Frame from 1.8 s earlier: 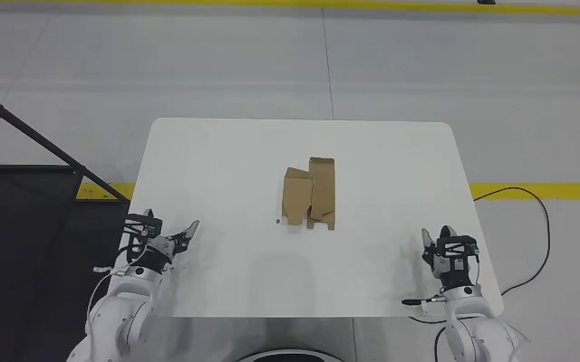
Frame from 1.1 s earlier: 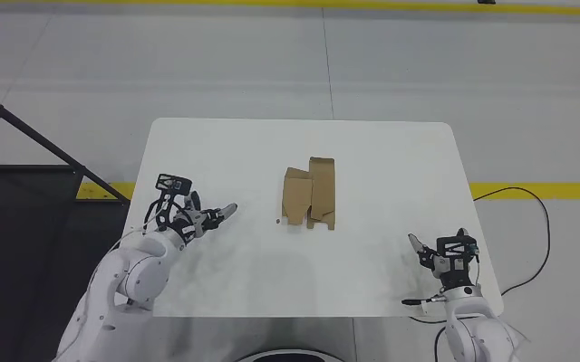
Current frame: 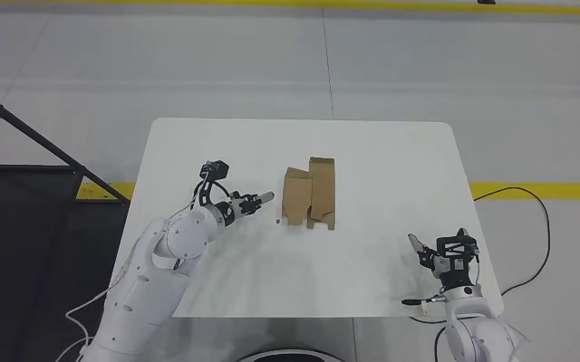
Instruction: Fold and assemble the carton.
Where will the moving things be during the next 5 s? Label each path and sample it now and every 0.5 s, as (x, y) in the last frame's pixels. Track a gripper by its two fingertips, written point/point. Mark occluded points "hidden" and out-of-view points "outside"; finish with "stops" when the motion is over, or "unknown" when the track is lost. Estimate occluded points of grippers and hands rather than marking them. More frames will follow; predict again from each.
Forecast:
brown cardboard carton: (310, 194) (310, 194) (310, 194) (310, 194) (310, 189) (309, 181) (308, 174) (304, 179) (301, 184) (304, 188) (307, 194)
robot's left gripper: (237, 199)/(275, 194) (246, 205)/(280, 194) (267, 202)/(290, 180) (273, 203)/(298, 183) (285, 198)/(299, 186) (292, 180)/(293, 180) (286, 173)/(287, 173) (282, 174)/(282, 174) (275, 183)/(275, 183) (279, 191)/(279, 191) (281, 197)/(281, 197)
robot's right gripper: (407, 236)/(464, 231) (407, 236)/(464, 231) (407, 236)/(464, 231) (407, 236)/(464, 231) (407, 236)/(464, 231) (407, 236)/(464, 231) (407, 236)/(464, 231) (375, 219)/(420, 210) (361, 209)/(391, 203) (363, 203)/(375, 202) (350, 203)/(350, 198)

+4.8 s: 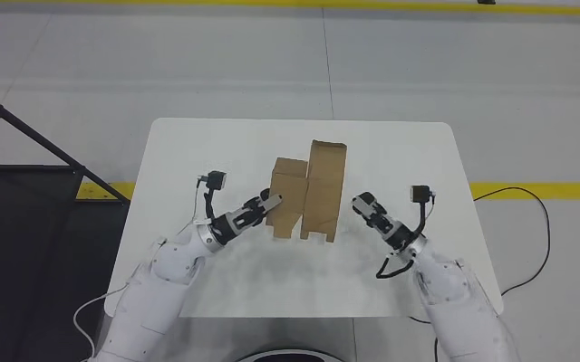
brown cardboard carton: (307, 192) (307, 193) (307, 192) (310, 190) (314, 189) (314, 213) (315, 214) (315, 213) (315, 211) (314, 214) (312, 217)
robot's left gripper: (281, 194)/(281, 194) (281, 197)/(281, 197) (281, 196)/(281, 196) (280, 195)/(280, 195) (271, 185)/(273, 190) (251, 184)/(247, 196) (251, 184)/(247, 196) (251, 184)/(247, 196) (259, 184)/(251, 209) (260, 173)/(246, 203) (260, 170)/(246, 200)
robot's right gripper: (355, 200)/(358, 198) (341, 207)/(339, 200) (321, 205)/(321, 201) (318, 203)/(318, 202) (325, 200)/(325, 200) (328, 222)/(328, 222) (329, 223)/(329, 223) (329, 223)/(329, 223) (330, 219)/(330, 219) (330, 225)/(330, 225) (329, 225)/(329, 225)

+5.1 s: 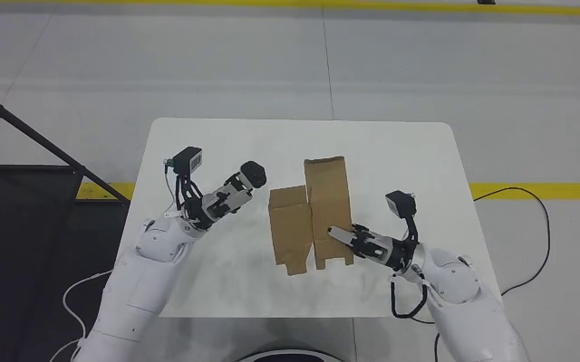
brown cardboard carton: (312, 217) (308, 220) (301, 224) (302, 222) (300, 228) (300, 233) (301, 239) (299, 242) (296, 243) (295, 247) (292, 252)
robot's left gripper: (260, 166)/(246, 197) (264, 166)/(248, 201) (276, 167)/(257, 200) (278, 172)/(262, 204) (286, 175)/(275, 203) (282, 170)/(271, 198) (273, 167)/(258, 199) (276, 170)/(259, 204) (281, 176)/(263, 209) (288, 183)/(270, 214) (289, 188)/(274, 212)
robot's right gripper: (328, 228)/(328, 228) (327, 229)/(327, 229) (316, 234)/(316, 234) (317, 231)/(317, 231) (315, 238)/(315, 238) (315, 240)/(315, 240) (316, 250)/(316, 250) (316, 253)/(316, 252) (312, 253)/(312, 253) (311, 257)/(311, 257) (308, 264)/(308, 263)

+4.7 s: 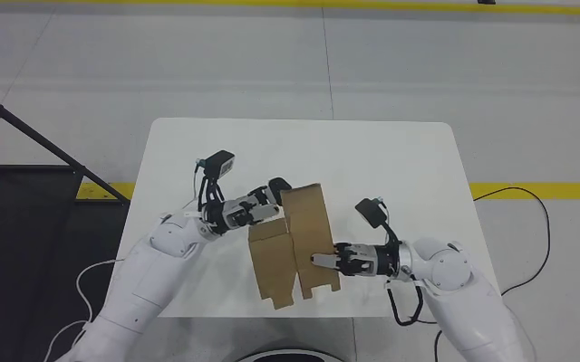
brown cardboard carton: (295, 248) (291, 255) (290, 258) (291, 258) (286, 243) (287, 233) (287, 227) (288, 221) (288, 216) (289, 211) (300, 199)
robot's left gripper: (289, 184)/(272, 212) (291, 192)/(277, 213) (295, 201)/(287, 213) (293, 209)/(292, 210) (286, 201)/(285, 201) (282, 191)/(282, 192) (282, 191)/(281, 191) (282, 191)/(281, 191) (281, 182)/(280, 182) (278, 173)/(278, 173) (291, 162)/(291, 162)
robot's right gripper: (310, 258)/(310, 258) (307, 266)/(307, 265) (306, 268)/(306, 267) (307, 266)/(307, 265) (316, 273)/(310, 249) (323, 268)/(322, 240) (323, 268)/(322, 240) (323, 268)/(322, 240) (329, 260)/(333, 233) (342, 247)/(357, 215) (332, 242)/(362, 199)

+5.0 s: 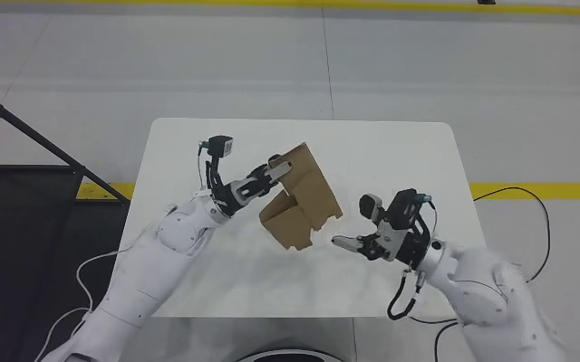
brown cardboard carton: (300, 199) (307, 193) (320, 180) (323, 176) (325, 175) (327, 173) (330, 171) (330, 171) (331, 171) (335, 173) (339, 175)
robot's left gripper: (291, 162)/(291, 162) (300, 157)/(300, 157) (310, 143)/(310, 143) (313, 140)/(313, 140) (316, 140)/(316, 140) (316, 142)/(316, 142) (316, 142)/(316, 142) (316, 142)/(316, 142) (318, 145)/(318, 145) (315, 146)/(315, 146) (315, 152)/(315, 153)
robot's right gripper: (332, 242)/(362, 199) (322, 253)/(356, 199) (304, 254)/(348, 200) (298, 233)/(349, 190) (293, 224)/(345, 184) (302, 215)/(356, 179) (304, 215)/(360, 178) (304, 215)/(360, 178) (309, 214)/(367, 179) (317, 212)/(378, 180) (320, 213)/(380, 178)

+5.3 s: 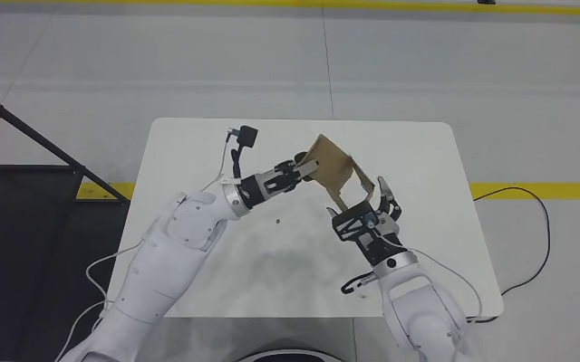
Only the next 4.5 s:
brown cardboard carton: (341, 176) (338, 178) (334, 179) (334, 183) (337, 189) (341, 195) (344, 199) (343, 198) (339, 195) (334, 192)
robot's left gripper: (318, 161)/(318, 161) (315, 160)/(315, 160) (310, 154)/(311, 154) (312, 161)/(312, 161) (310, 171)/(310, 171) (311, 180)/(311, 180) (313, 187)/(313, 187) (313, 188)/(313, 188) (306, 172)/(306, 172) (305, 174)/(304, 174)
robot's right gripper: (326, 211)/(386, 177) (322, 215)/(381, 178) (323, 228)/(378, 186) (318, 239)/(367, 190) (327, 233)/(380, 187) (330, 230)/(384, 186) (336, 227)/(391, 186) (338, 225)/(394, 185) (333, 234)/(384, 189) (330, 233)/(382, 189)

